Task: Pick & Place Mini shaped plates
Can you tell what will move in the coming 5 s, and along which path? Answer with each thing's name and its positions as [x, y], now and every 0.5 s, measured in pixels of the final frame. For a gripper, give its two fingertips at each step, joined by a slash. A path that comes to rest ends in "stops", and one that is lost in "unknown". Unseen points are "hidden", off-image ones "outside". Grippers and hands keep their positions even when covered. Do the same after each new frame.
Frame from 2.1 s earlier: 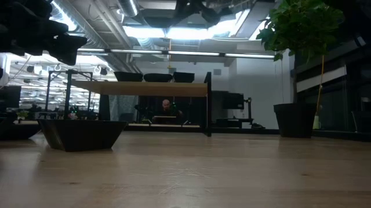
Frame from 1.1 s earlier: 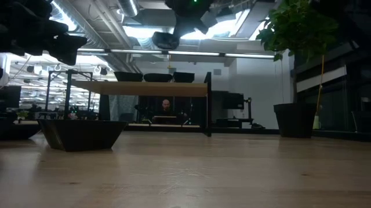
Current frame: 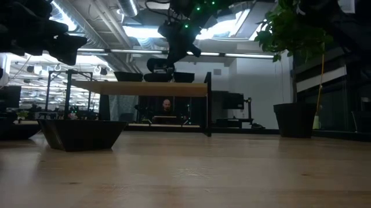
black oval mini plate: [160, 66] [158, 77] stops
robot's right gripper: [167, 63]/[168, 63] [164, 62]/[166, 62] [162, 60]/[167, 63] [162, 54]/[163, 56] [182, 35]/[182, 35] [211, 22]/[211, 23] [236, 15]/[237, 17] [256, 2]/[256, 9] [258, 19]/[257, 26] [272, 28]/[268, 36] [287, 30]/[282, 38]

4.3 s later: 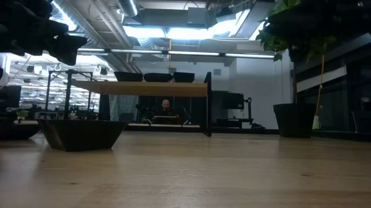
robot's left gripper: [85, 40]/[68, 30] [85, 40]/[68, 29] [85, 40]/[68, 30] [85, 40]/[68, 29] [85, 40]/[68, 30] [85, 40]/[68, 29] [85, 40]/[68, 30] [85, 40]/[68, 30] [86, 41]/[70, 30] [88, 43]/[77, 21] [95, 22]/outside
robot's right gripper: [267, 22]/[264, 30] [285, 28]/[280, 36] [286, 34]/[282, 42] [288, 34]/[284, 40] [295, 33]/[291, 39] [293, 54]/[289, 59] stops

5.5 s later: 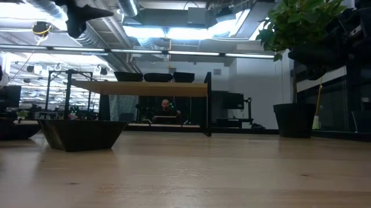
robot's left gripper: [115, 15]/outside [127, 54]/[135, 36] [121, 75]/[134, 59] [115, 66]/[130, 54] [98, 74]/[118, 68] [87, 80]/[114, 76] [85, 103]/[112, 103] [83, 122]/[108, 125] [93, 127]/[113, 128] [98, 128]/[103, 128] [104, 121]/[104, 121]

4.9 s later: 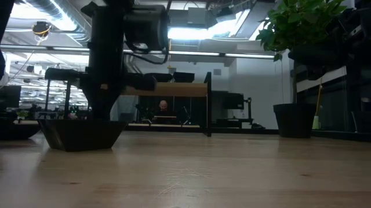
black square mini plate: hidden [97, 95] [105, 67] [110, 45] [121, 32] [132, 34] [137, 43] [135, 46] [129, 57] [126, 66] [127, 70]
robot's left gripper: [102, 125]/[102, 125] [113, 90]/[113, 90] [118, 55]/[118, 55] [117, 33]/[117, 33] [123, 16]/[123, 16] [134, 20]/[134, 20] [144, 32]/[144, 31] [143, 37]/[143, 37] [138, 49]/[138, 49] [137, 59]/[137, 59] [137, 59]/[138, 59]

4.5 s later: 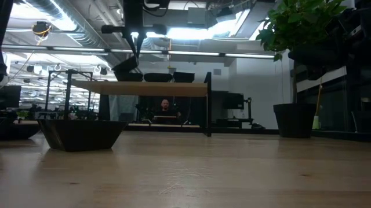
black square mini plate: [126, 66] [127, 70] [128, 73] stops
robot's left gripper: [136, 58]/[136, 58] [137, 59]/[138, 59] [135, 59]/[139, 59] [132, 60]/[137, 60] [127, 59]/[130, 59] [121, 46]/[121, 46] [118, 31]/[118, 31] [109, 30]/[109, 30] [91, 54]/[93, 54] [74, 74]/[84, 76] [60, 106]/[70, 111]

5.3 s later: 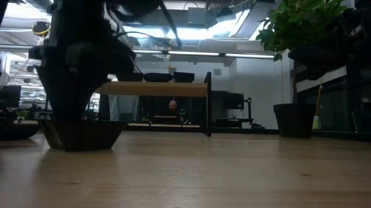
black hexagonal mini plate: [82, 135] [82, 135] [92, 135] [105, 135] [143, 116] [188, 90] [222, 57] [234, 32] [241, 3] hidden hidden
robot's left gripper: [61, 118]/[71, 124] [62, 132]/[72, 137] [72, 129]/[77, 130] [88, 126]/[88, 127] [126, 105]/[126, 105] [167, 91]/[167, 91] [204, 60]/[204, 59] [215, 39]/[215, 39] [230, 3]/[230, 3] outside outside

